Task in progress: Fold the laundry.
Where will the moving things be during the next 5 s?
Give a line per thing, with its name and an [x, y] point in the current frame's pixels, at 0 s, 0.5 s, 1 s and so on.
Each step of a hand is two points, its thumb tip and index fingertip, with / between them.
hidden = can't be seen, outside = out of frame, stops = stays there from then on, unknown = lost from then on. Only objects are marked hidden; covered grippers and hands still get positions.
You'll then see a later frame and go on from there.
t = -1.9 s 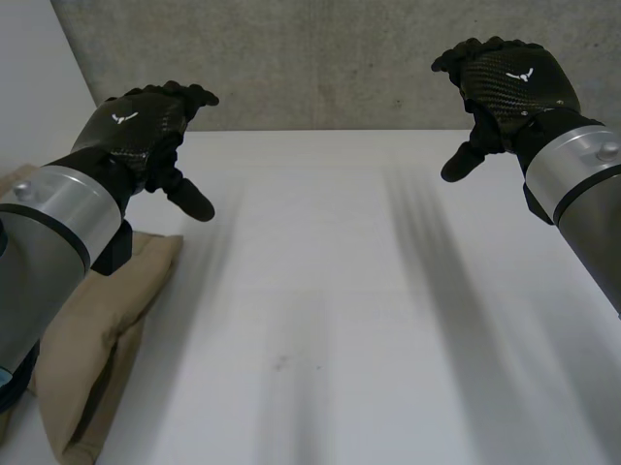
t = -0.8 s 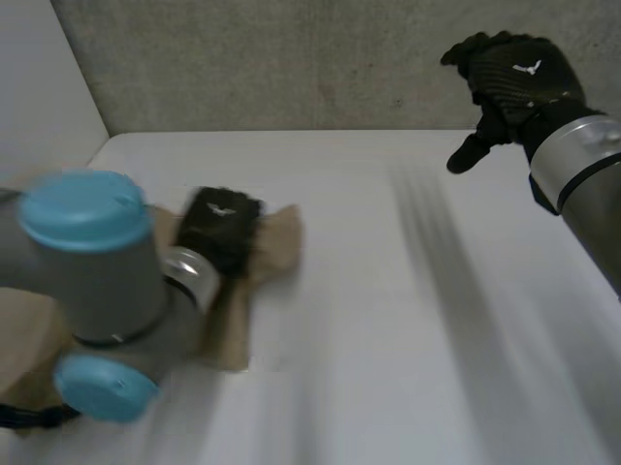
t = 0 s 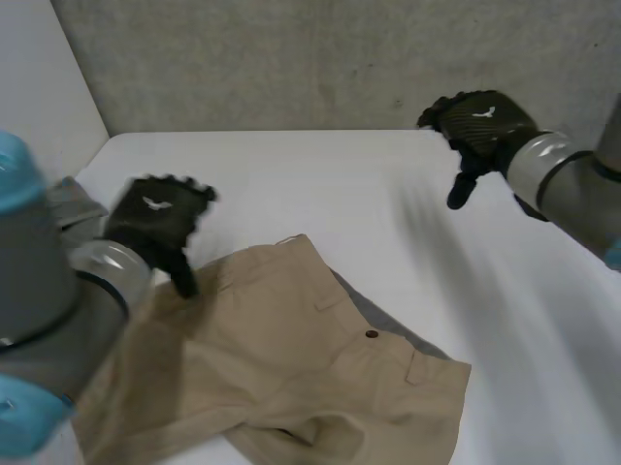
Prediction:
khaki shorts: [267, 365] [264, 364] [262, 363] [252, 352] [260, 332] [260, 334] [258, 334] [319, 241] [338, 222] [343, 234] [348, 247]
left robot hand: [189, 293]/[213, 195] [140, 316]/[161, 246] [91, 339]/[109, 298] [103, 281]/[123, 241] [130, 243]/[168, 177] [144, 251]/[188, 184] [144, 249]/[190, 185] [110, 123]/[139, 60] [147, 88]/[167, 36] [199, 101]/[216, 41] [228, 177]/[246, 95]
right robot hand: [453, 204]/[420, 123] [381, 246]/[346, 177] [310, 288]/[273, 230] [321, 250]/[300, 227] [381, 240]/[347, 190] [391, 296]/[358, 235] [357, 330]/[344, 296] [495, 135]/[473, 89] [512, 96]/[487, 51] [478, 127]/[455, 76] [456, 190]/[432, 130]

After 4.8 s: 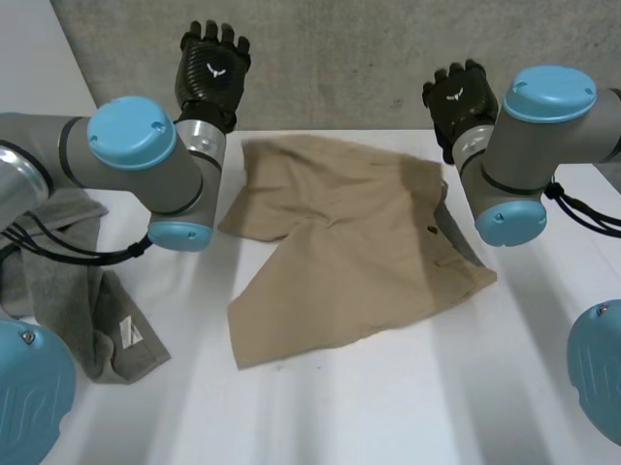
khaki shorts: [349, 247] [347, 247] [344, 248] [344, 248] [344, 241] [341, 226] [344, 223] [376, 242] [388, 249] [385, 244] [381, 238]
left robot hand: [225, 124]/[244, 41] [232, 256]/[250, 176] [240, 387]/[257, 312] [254, 359]/[270, 311] [255, 320]/[268, 279] [239, 263]/[252, 222] [197, 225]/[208, 188] [208, 191]/[222, 148] [254, 196]/[274, 145] [288, 223]/[315, 163] [289, 211]/[313, 160]
right robot hand: [449, 160]/[428, 95] [465, 234]/[437, 183] [481, 308]/[446, 271] [480, 285]/[456, 265] [478, 288]/[454, 260] [482, 268]/[456, 236] [513, 196]/[495, 176] [525, 190]/[507, 166] [509, 200]/[489, 173] [498, 183]/[475, 155] [496, 179]/[475, 153]

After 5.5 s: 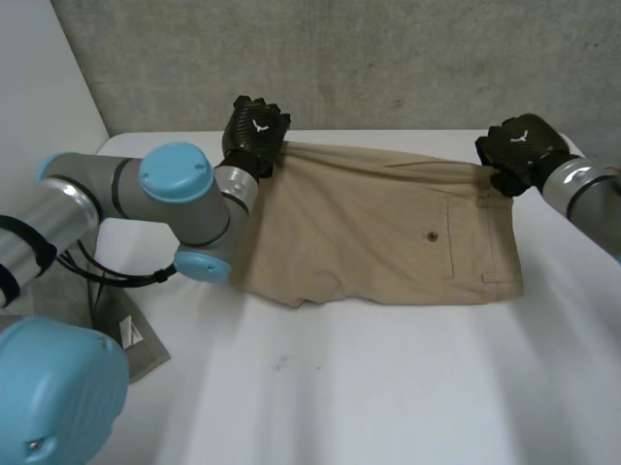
khaki shorts: [376, 231] [378, 244] [375, 246] [391, 250] [414, 252] [418, 258] [411, 269] [405, 280] [405, 280] [403, 278] [404, 263]
left robot hand: [267, 172]/[282, 141] [278, 194]/[298, 149] [262, 187]/[288, 106] [253, 262]/[275, 173] [243, 273]/[264, 179] [266, 281]/[286, 191] [311, 299]/[328, 218] [355, 318]/[371, 246] [288, 242]/[307, 137] [253, 304]/[267, 197] [247, 307]/[257, 202]
right robot hand: [501, 184]/[485, 162] [486, 216]/[471, 186] [505, 252]/[476, 184] [529, 279]/[511, 243] [463, 250]/[441, 224] [416, 253]/[388, 218] [430, 276]/[401, 229] [444, 300]/[414, 240] [504, 256]/[487, 179] [473, 322]/[453, 264] [462, 276]/[448, 249]

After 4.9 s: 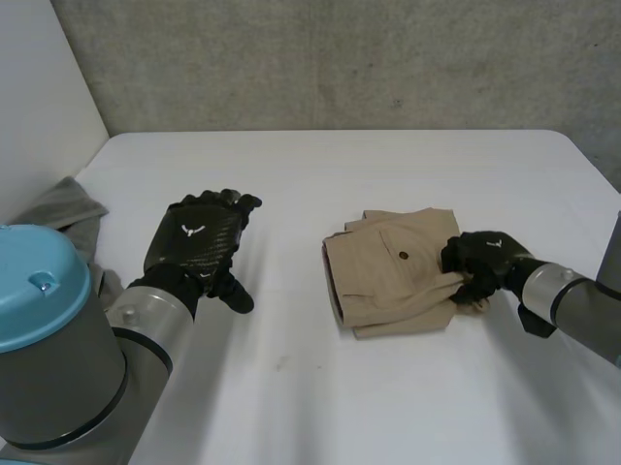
khaki shorts: [401, 273] [466, 225] [539, 209] [563, 212] stops
gray towel: [72, 283] [72, 283] [72, 283] [72, 283] [72, 283] [72, 283] [70, 283] [84, 288] [184, 304] [244, 314] [244, 314]
left robot hand: [248, 307]/[258, 202] [246, 309]/[256, 207] [247, 313]/[258, 212] [230, 297]/[238, 196] [201, 270]/[203, 167] [149, 256]/[150, 157] [34, 280]/[52, 213] [59, 250]/[71, 208] [136, 265]/[150, 189] [171, 300]/[185, 210] [196, 347]/[210, 294]
right robot hand: [459, 296]/[446, 268] [525, 224]/[514, 198] outside outside outside [525, 179]/[505, 99] [386, 344]/[334, 268] [396, 343]/[346, 267] [420, 304]/[376, 227] [402, 285]/[356, 210] [374, 319]/[320, 256]

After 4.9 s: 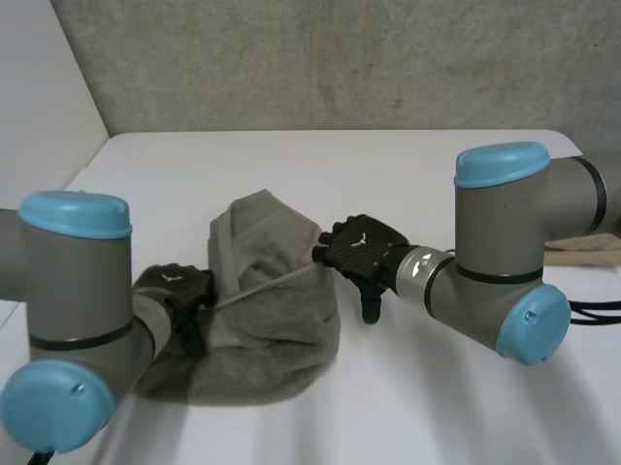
gray towel: [244, 314] [244, 314] [217, 265] [192, 215] [194, 209] [197, 188] [247, 160] [296, 143] [322, 189] [332, 261] [331, 266]
left robot hand: [197, 352]/[213, 295] [190, 326]/[202, 291] [136, 168]/[156, 120] [88, 117]/[113, 56] [72, 119]/[96, 54] [45, 98]/[67, 29] [49, 60]/[60, 10] [114, 57]/[127, 15] [155, 151]/[169, 112] [173, 282]/[189, 242] [168, 303]/[185, 261]
right robot hand: [371, 319]/[315, 256] [388, 323]/[338, 259] [357, 273]/[311, 208] [324, 257]/[286, 189] [337, 194]/[307, 131] [353, 137]/[329, 96] [434, 92]/[404, 56] [446, 76]/[416, 37] [441, 186]/[400, 135] [443, 326]/[387, 263] [493, 273]/[442, 217]

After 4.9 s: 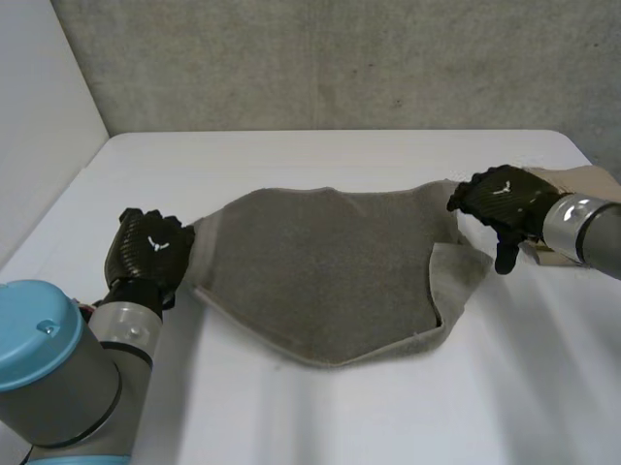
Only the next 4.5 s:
gray towel: [332, 266] [328, 266] [331, 270] [335, 273] [336, 272] [328, 254] [319, 236] [309, 142] [298, 150] [308, 264]
left robot hand: [169, 303]/[186, 262] [163, 301]/[180, 260] [153, 296]/[169, 256] [144, 292]/[158, 253] [135, 276]/[148, 239] [131, 220]/[143, 185] [127, 163]/[138, 131] [123, 118]/[134, 87] [126, 201]/[132, 165] [95, 352]/[119, 312]
right robot hand: [503, 269]/[450, 206] [453, 289]/[409, 259] [476, 314]/[434, 276] [498, 339]/[459, 293] [516, 343]/[480, 291] [517, 258]/[486, 215] [517, 174]/[492, 138] [517, 107]/[497, 78] [478, 177]/[463, 155] [532, 318]/[496, 291]

